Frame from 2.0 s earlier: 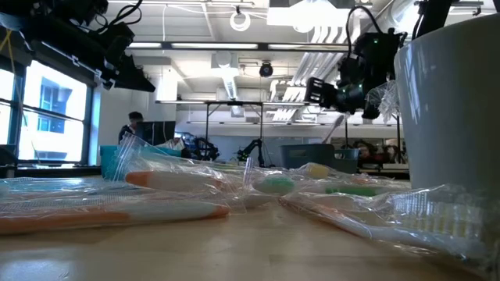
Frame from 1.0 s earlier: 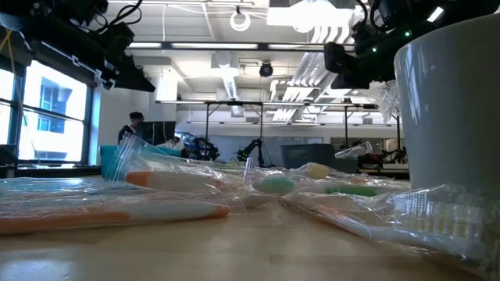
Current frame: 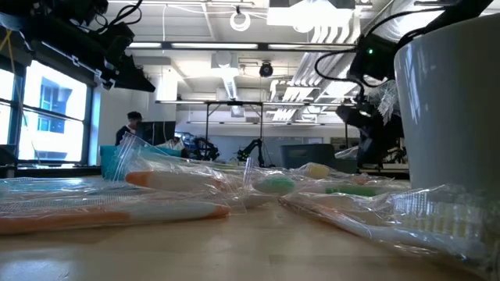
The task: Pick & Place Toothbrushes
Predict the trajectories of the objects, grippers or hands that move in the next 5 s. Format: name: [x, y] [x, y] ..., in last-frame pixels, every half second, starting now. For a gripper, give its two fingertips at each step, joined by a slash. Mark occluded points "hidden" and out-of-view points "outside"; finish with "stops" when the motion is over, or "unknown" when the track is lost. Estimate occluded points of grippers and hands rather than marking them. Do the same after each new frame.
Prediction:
wrapped purple toothbrush: [341, 155] [332, 156] [330, 155] [328, 155] [328, 154] [327, 154] [327, 154] [327, 154] [330, 156] [334, 155] [334, 155]
robot's right gripper: [359, 163]/[359, 163] [350, 153]/[350, 153] [350, 148]/[350, 148] [339, 138]/[339, 138] [326, 123]/[326, 123] [317, 113]/[317, 113] [307, 132]/[307, 132] [310, 147]/[310, 147] [324, 152]/[324, 152] [343, 150]/[343, 150] [339, 133]/[339, 133]

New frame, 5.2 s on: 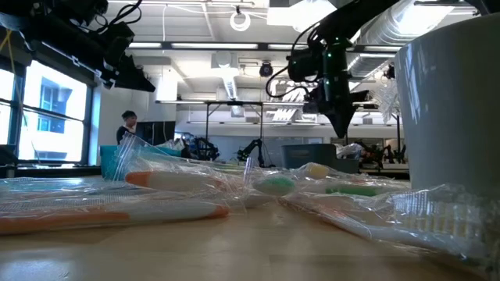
wrapped purple toothbrush: [334, 155] [331, 157] [327, 158] [323, 158] [318, 158] stops
robot's right gripper: [345, 136]/[345, 136] [351, 145]/[351, 145] [360, 164]/[360, 164] [353, 151]/[354, 151] [337, 151]/[337, 151] [319, 152]/[319, 152] [338, 103]/[338, 103] [365, 95]/[365, 95] [325, 112]/[325, 112] [298, 77]/[298, 77] [307, 92]/[307, 92]

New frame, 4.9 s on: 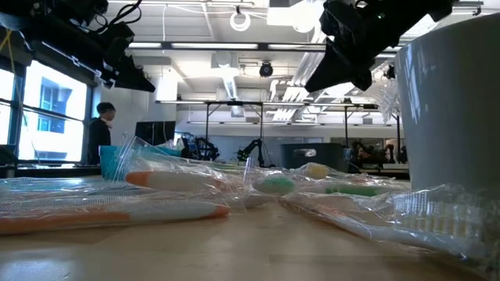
wrapped blue toothbrush: hidden hidden hidden hidden hidden hidden hidden [305, 121] [322, 59] [365, 21] [409, 26]
robot's right gripper: [306, 92]/[306, 92] [303, 90]/[303, 90] [316, 127]/[318, 128] [317, 171]/[319, 166] [322, 181]/[323, 177] [324, 187]/[324, 184] [325, 186]/[325, 186] [304, 126]/[304, 126] [321, 60]/[321, 60] [386, 14]/[385, 16] [455, 49]/[453, 50]

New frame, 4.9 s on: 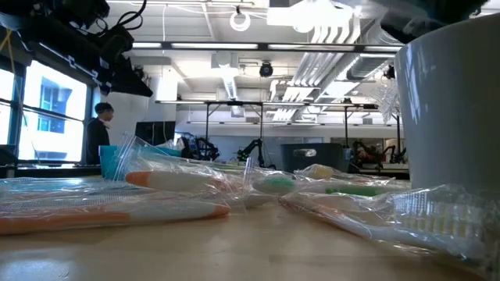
wrapped blue toothbrush: [405, 12] [426, 82] [406, 119] [406, 119] [406, 119] [424, 116] [441, 113] [455, 116] [455, 116] [463, 115] [496, 109]
light gray cup: [455, 125] [455, 125] [455, 125] [455, 125] [455, 125] [461, 124] [468, 123] [477, 121] [477, 121] [477, 121] hidden
robot's left gripper: [151, 94]/[151, 94] [145, 102]/[145, 102] stops
robot's right gripper: [438, 31]/[436, 33] outside outside/[492, 126] [484, 103]/[475, 109] [385, 114]/[385, 114] [388, 141]/[388, 141] [498, 89]/[498, 89] [451, 101]/[451, 101] outside outside outside

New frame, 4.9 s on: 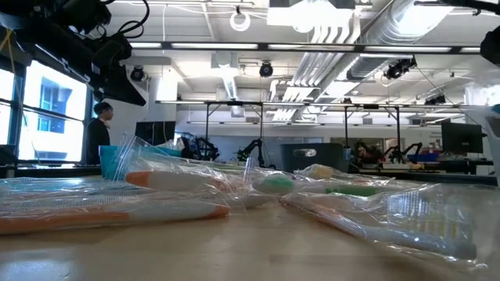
robot's left gripper: [144, 103]/[144, 103] [144, 103]/[144, 103] [145, 102]/[145, 102] [152, 92]/[152, 92] [157, 85]/[157, 85] [153, 91]/[153, 91] [150, 96]/[150, 96] [152, 93]/[152, 93] stops
robot's right gripper: outside outside [449, 81]/[449, 81] [324, 79]/[324, 79] [282, 61]/[282, 61] [279, 60]/[279, 60] [272, 53]/[272, 53] [272, 55]/[272, 55] [270, 52]/[270, 52] [272, 50]/[272, 50] [288, 70]/[288, 70]

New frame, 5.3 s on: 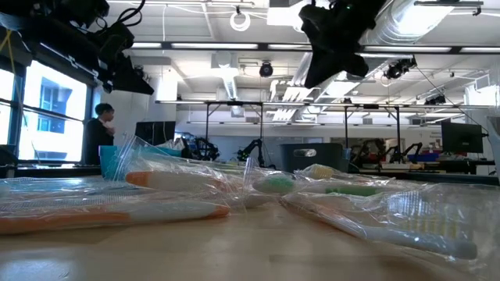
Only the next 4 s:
wrapped pink toothbrush: [366, 181] [366, 181] [366, 181] [366, 181] [366, 181] [369, 182] [373, 177] [351, 117] [337, 64]
robot's right gripper: [308, 88]/[308, 88] [318, 108]/[318, 108] [325, 98]/[321, 104] [325, 110]/[319, 115] [339, 167]/[332, 166] [342, 186]/[337, 184] [339, 182]/[339, 181] [314, 109]/[314, 109] [307, 38]/[308, 38]

